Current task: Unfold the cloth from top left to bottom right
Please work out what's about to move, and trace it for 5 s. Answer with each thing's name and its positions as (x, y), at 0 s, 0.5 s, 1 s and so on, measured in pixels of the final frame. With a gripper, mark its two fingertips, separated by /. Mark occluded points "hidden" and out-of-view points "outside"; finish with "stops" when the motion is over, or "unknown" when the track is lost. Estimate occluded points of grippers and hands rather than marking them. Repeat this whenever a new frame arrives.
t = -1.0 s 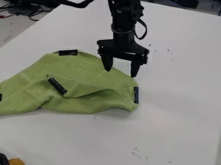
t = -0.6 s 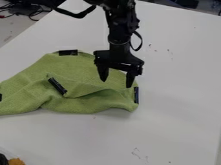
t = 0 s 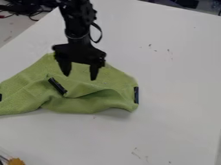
green cloth with black tape: (69, 85) (69, 85) (69, 85) (69, 84) (69, 85) (69, 85) (71, 86) (73, 88) (73, 90) (74, 98) (75, 106)
black robot gripper: (67, 76)/(93, 80) (45, 82)/(70, 83) (41, 93)/(64, 92) (42, 91)/(65, 90) (46, 84)/(65, 85) (54, 82)/(61, 82) (60, 79)/(65, 79) (67, 74)/(72, 75) (61, 101)/(66, 101) (67, 126)/(73, 125) (68, 148)/(75, 146)

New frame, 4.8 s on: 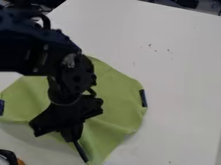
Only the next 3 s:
green cloth with black tape: (75, 104) (74, 109) (73, 113) (72, 115) stops
black robot gripper: (70, 142)/(76, 140) (66, 156)/(73, 155) (62, 164)/(78, 160) (52, 158)/(88, 150) (66, 126)/(100, 124) (77, 99)/(109, 104) (77, 99)/(109, 104)

